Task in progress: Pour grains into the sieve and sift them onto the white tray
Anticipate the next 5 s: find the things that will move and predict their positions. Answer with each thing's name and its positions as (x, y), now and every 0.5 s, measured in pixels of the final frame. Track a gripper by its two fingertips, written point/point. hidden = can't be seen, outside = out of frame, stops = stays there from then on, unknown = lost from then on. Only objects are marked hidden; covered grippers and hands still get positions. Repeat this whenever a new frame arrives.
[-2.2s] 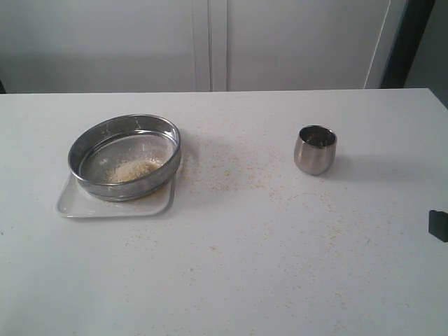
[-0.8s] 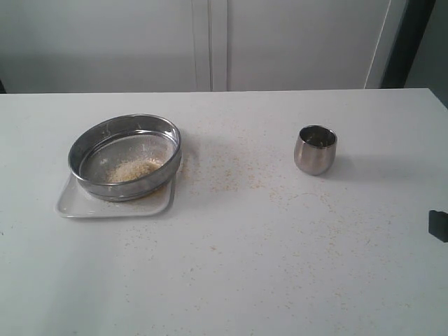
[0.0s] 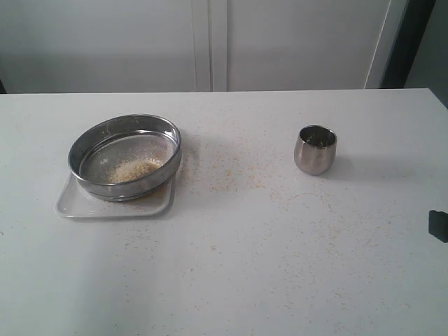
robot's left gripper: outside outside (17, 121)/(20, 121) (53, 125)/(56, 125) (67, 128)/(72, 128) (55, 122)/(89, 123) (63, 142)/(93, 142) (65, 144)/(94, 143) (72, 150)/(90, 149) (79, 151)/(85, 150) (76, 155)/(82, 154)

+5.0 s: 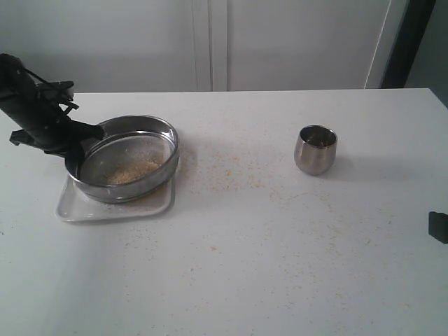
round metal sieve: (122, 158) (112, 152) (92, 149) (98, 152) (100, 142) (92, 146) (87, 151) (97, 147) (100, 142) (101, 155) (94, 154)
robot's left gripper: (76, 155)/(82, 154) (72, 146)/(78, 145) (38, 144)/(45, 143) (53, 139)/(59, 138) (54, 136)/(60, 135) (52, 136)/(57, 135) (51, 146)/(57, 145) (49, 144)/(55, 143) (60, 140)/(66, 140) (52, 147)/(58, 146) (47, 141)/(53, 141)

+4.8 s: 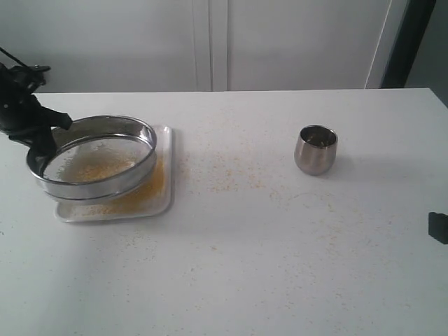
round metal sieve: (92, 160) (97, 146) (102, 136) (94, 134) (88, 142) (88, 147) (91, 137) (96, 135) (103, 144) (102, 146) (108, 144)
robot's left gripper: (49, 148)/(55, 147) (50, 137)/(56, 136) (57, 130)/(63, 129) (51, 130)/(57, 130) (47, 121)/(53, 121) (41, 138)/(47, 138) (45, 122)/(51, 122) (57, 129)/(63, 129) (59, 125)/(65, 125) (69, 126)/(74, 125) (52, 129)/(57, 129)

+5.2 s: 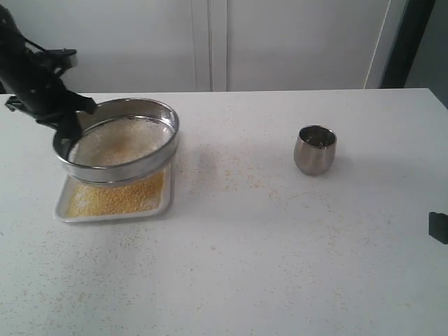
round metal sieve: (116, 142) (106, 141) (111, 146) (83, 134) (88, 147) (92, 148) (106, 125) (102, 135) (99, 155) (115, 152) (107, 144)
robot's left gripper: (63, 130)/(69, 130) (60, 128)/(66, 128) (68, 129)/(73, 129) (41, 126)/(47, 126) (48, 131)/(54, 131) (53, 108)/(59, 109) (60, 112)/(66, 111) (65, 112)/(71, 112) (62, 123)/(68, 123) (76, 116)/(82, 116) (71, 117)/(77, 116)

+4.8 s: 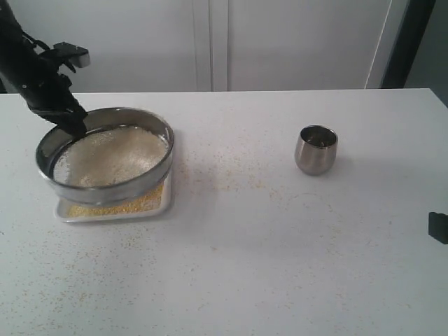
round metal sieve: (105, 157) (109, 126) (104, 155) (106, 162) (108, 152) (105, 149) (105, 144) (106, 132) (110, 119) (100, 105) (98, 103)
robot's left gripper: (78, 128)/(83, 129) (67, 119)/(72, 118) (74, 128)/(79, 128) (75, 132)/(80, 133) (70, 145)/(73, 147) (77, 126)/(82, 126) (65, 124)/(71, 123) (73, 118)/(78, 118) (67, 118)/(72, 117) (62, 82)/(67, 83) (55, 77)/(60, 78)

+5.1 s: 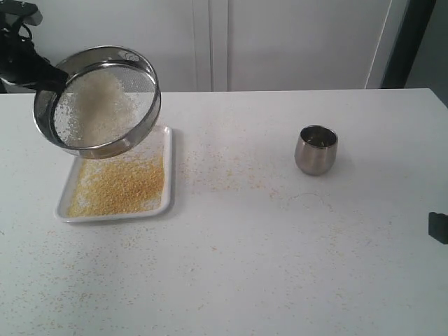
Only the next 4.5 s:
round metal sieve: (97, 102) (77, 146) (89, 140) (86, 141) (94, 144) (89, 135) (110, 157) (117, 145) (124, 148) (113, 154)
robot's left gripper: (56, 84)/(61, 84) (63, 113)/(69, 112) (41, 130)/(46, 130) (47, 143)/(53, 144) (51, 116)/(56, 115) (44, 134)/(51, 134) (47, 122)/(53, 122) (32, 125)/(39, 124) (55, 125)/(61, 124) (61, 134)/(67, 133)

